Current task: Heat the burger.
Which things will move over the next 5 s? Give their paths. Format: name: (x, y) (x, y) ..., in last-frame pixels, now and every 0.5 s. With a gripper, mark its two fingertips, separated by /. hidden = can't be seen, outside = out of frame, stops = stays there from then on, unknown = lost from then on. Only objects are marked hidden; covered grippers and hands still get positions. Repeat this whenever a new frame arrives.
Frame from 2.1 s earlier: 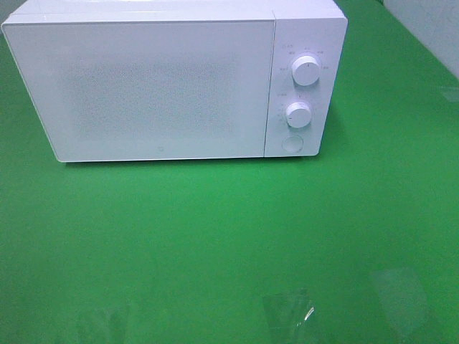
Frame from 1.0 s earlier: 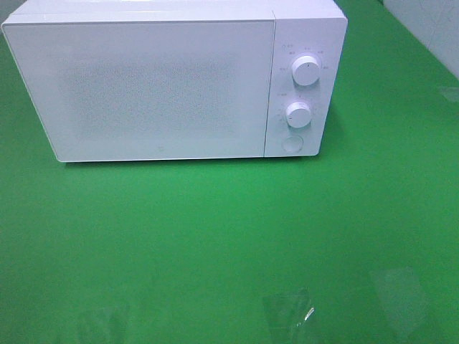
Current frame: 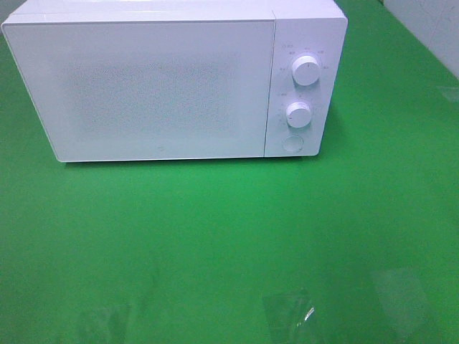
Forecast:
black robot gripper: outside outside (417, 61)/(422, 61) (363, 82)/(369, 82) (316, 114)/(321, 114) (298, 134)/(302, 133) (300, 145)/(302, 143) (302, 157)/(303, 153) (295, 161)/(295, 156) (295, 146)/(295, 141) (292, 141)/(292, 137)

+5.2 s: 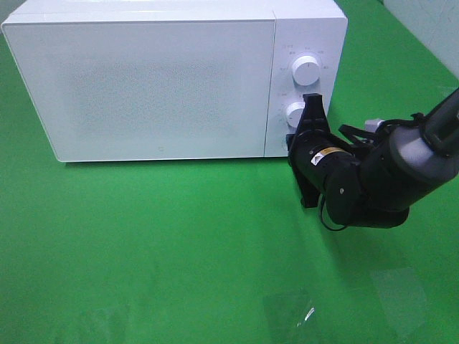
white microwave door: (146, 90) (146, 90) (146, 90) (146, 90) (142, 107) (121, 134) (94, 159) stops
black robot gripper: (290, 141)/(290, 137) (292, 145)/(292, 141) (293, 144)/(293, 139) (291, 143)/(291, 139) (291, 143)/(291, 139) (290, 143)/(290, 138) (290, 143)/(290, 139) (286, 132)/(286, 128) (283, 144)/(282, 140) (280, 162)/(278, 158) (277, 188)/(273, 186)

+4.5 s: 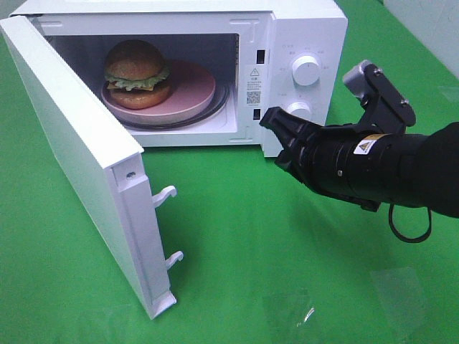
black robot gripper: (280, 162)/(278, 158) (277, 188)/(273, 186) (300, 163)/(298, 167) (296, 144)/(296, 148) (285, 129)/(290, 151) (275, 113)/(284, 153) (255, 101)/(268, 151) (224, 97)/(237, 147) (202, 98)/(214, 147) (189, 99)/(199, 145) (179, 100)/(188, 142)

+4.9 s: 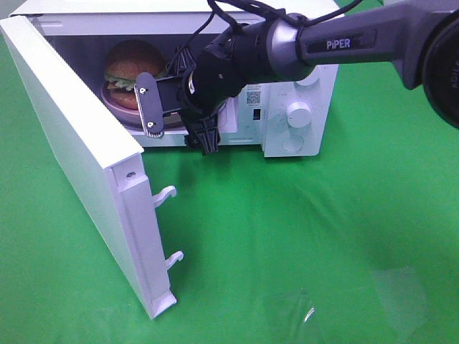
burger with lettuce: (137, 75) (137, 75) (137, 75) (132, 75) (127, 85) (128, 89) (138, 91) (146, 101) (158, 104) (167, 112) (180, 123)
pink plate: (159, 92) (159, 92) (159, 92) (157, 89) (155, 93) (159, 95) (171, 97) (180, 108) (192, 113) (203, 122) (220, 135)
black robot gripper: (181, 99)/(191, 142) (171, 105)/(179, 143) (162, 111)/(166, 145) (162, 116)/(164, 126) (165, 121)/(167, 128) (175, 125)/(177, 131) (191, 128)/(193, 134) (203, 139)/(206, 145) (217, 145)/(220, 152) (232, 157)/(235, 163) (257, 173)/(259, 180)

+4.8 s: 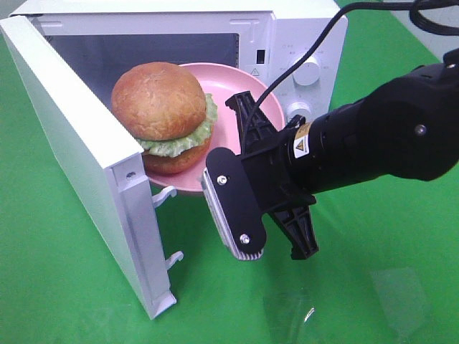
burger with lettuce: (164, 118) (205, 131) (247, 145) (334, 143) (420, 129) (452, 147) hidden hidden hidden hidden hidden
pink plate: (204, 128) (245, 145) (285, 163) (372, 172) (441, 156) (458, 183) hidden hidden (458, 226) stops
black robot gripper: (237, 165)/(239, 171) (287, 186)/(289, 192) (337, 206)/(339, 214) (415, 210)/(415, 217) (455, 192)/(454, 199) (448, 202)/(445, 208) (450, 209)/(445, 213) (457, 212)/(453, 216) (457, 214)/(451, 218) (451, 214)/(429, 214) (412, 186)/(387, 191)

